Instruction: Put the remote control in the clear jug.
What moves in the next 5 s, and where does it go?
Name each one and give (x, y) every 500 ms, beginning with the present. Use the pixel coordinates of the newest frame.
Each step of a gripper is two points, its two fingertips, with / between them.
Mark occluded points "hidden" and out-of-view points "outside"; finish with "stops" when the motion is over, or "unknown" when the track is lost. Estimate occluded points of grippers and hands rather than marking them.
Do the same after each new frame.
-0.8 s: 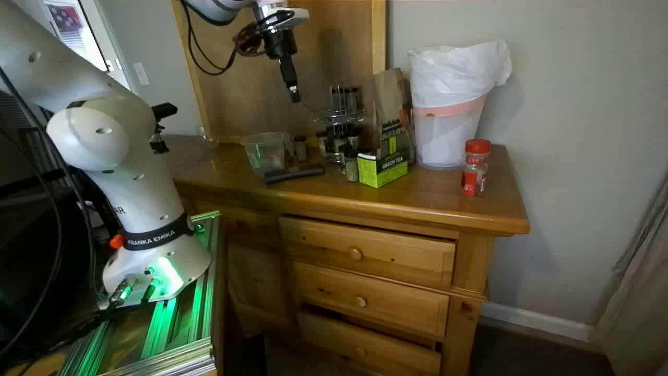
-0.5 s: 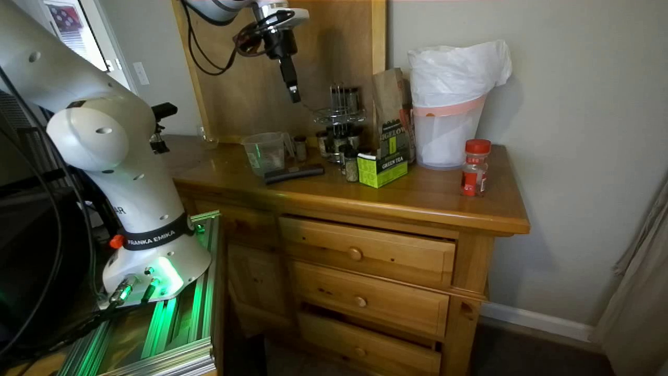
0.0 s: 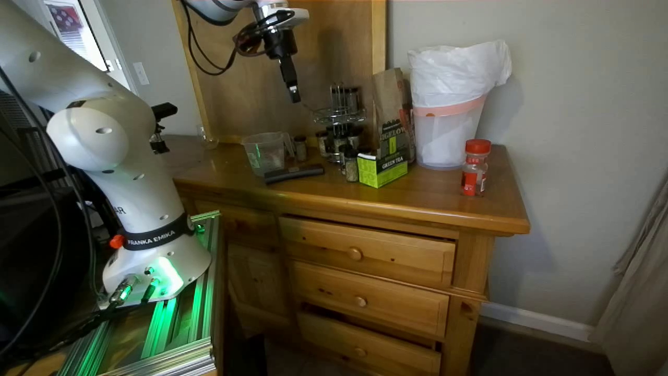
black remote control: (294, 174) (294, 174) (294, 174) (294, 174) (294, 174) (294, 174) (294, 174) (293, 174) (291, 171) (288, 168) (288, 160)
gripper: (298, 102)/(297, 102) (300, 116)/(304, 110) (299, 148)/(302, 137) (299, 151)/(301, 140) (312, 154)/(310, 145) (315, 163)/(314, 154) (317, 170)/(315, 161) (317, 174)/(315, 168) (319, 172)/(316, 167) (313, 160)/(309, 155) (307, 151)/(303, 146)

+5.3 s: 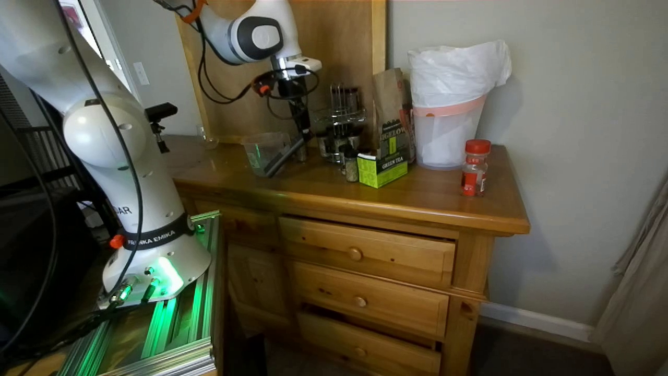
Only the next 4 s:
black remote control: (289, 154) (285, 138) (278, 113) (275, 97) (278, 104) (278, 110) (277, 117) (271, 125) (270, 135)
gripper: (307, 140)/(303, 136) (303, 122)/(299, 119) (293, 90)/(292, 91) (286, 70)/(285, 72) (295, 82)/(292, 83) (297, 88)/(291, 88) (287, 95)/(280, 94) (282, 102)/(275, 100) (282, 105)/(271, 101)

